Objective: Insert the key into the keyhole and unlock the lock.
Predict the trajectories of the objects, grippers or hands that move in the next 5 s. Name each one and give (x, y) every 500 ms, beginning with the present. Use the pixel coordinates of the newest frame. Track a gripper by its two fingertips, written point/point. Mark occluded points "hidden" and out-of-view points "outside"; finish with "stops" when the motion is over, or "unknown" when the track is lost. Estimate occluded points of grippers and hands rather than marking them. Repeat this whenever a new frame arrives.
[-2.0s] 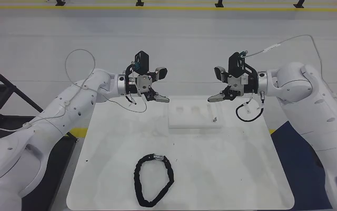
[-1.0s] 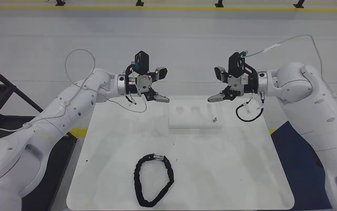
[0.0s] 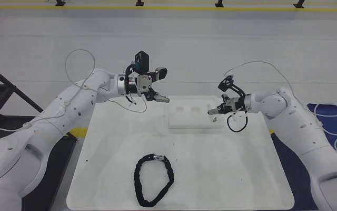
small silver key: (215, 120) (215, 120) (215, 120) (215, 120) (215, 120) (215, 120) (214, 120) (214, 116) (214, 110) (215, 107) (216, 105)
robot's right gripper: (207, 114)/(220, 100) (202, 115)/(221, 110) (200, 114)/(219, 114) (200, 116)/(220, 115) (200, 121)/(221, 117) (204, 122)/(214, 121) (211, 122)/(212, 121) (214, 119)/(215, 118) (209, 110)/(210, 110) (205, 113)/(206, 113) (215, 107)/(215, 107)

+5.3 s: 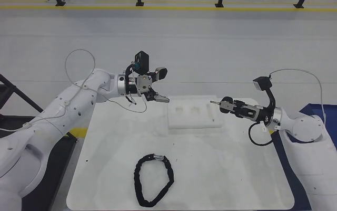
small silver key: (217, 103) (217, 103) (217, 103) (217, 103) (217, 103) (217, 103) (217, 103) (217, 103) (217, 103) (218, 109) (218, 116)
black chain lock: (153, 179) (153, 179) (153, 179) (153, 179) (153, 179) (153, 179) (153, 179) (153, 179) (155, 175) (165, 165) (178, 153)
robot's left gripper: (166, 70)/(169, 101) (164, 74)/(167, 105) (161, 107)/(161, 136) (153, 127)/(151, 155) (153, 128)/(151, 156) (156, 139)/(153, 168) (158, 143)/(152, 172) (160, 151)/(158, 162) (162, 149)/(162, 150) (170, 137)/(170, 138) (180, 128)/(179, 129)
robot's right gripper: (218, 104)/(218, 104) (218, 104)/(218, 104) (218, 104)/(218, 104) (218, 104)/(218, 104) (218, 104)/(218, 104) (218, 104)/(218, 104) (218, 104)/(218, 104) (218, 104)/(218, 104) (218, 104)/(218, 104) (213, 112)/(213, 112) (217, 123)/(217, 123)

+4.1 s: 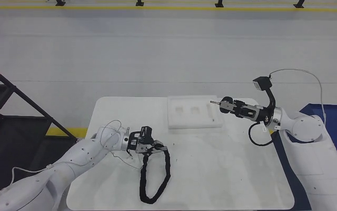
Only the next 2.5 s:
small silver key: (217, 103) (218, 110) (219, 118) (219, 122) (219, 123) (221, 127)
black chain lock: (155, 174) (168, 162) (181, 151) (189, 142) (192, 138) (196, 133)
robot's left gripper: (164, 147)/(163, 148) (172, 135)/(171, 136) (184, 127)/(184, 129) (198, 122)/(198, 123) (198, 122)/(198, 123) (202, 123)/(202, 124)
robot's right gripper: (218, 104)/(218, 104) (213, 116)/(213, 116) (218, 124)/(218, 124) (220, 123)/(220, 123) (219, 123)/(219, 123) (222, 127)/(222, 127)

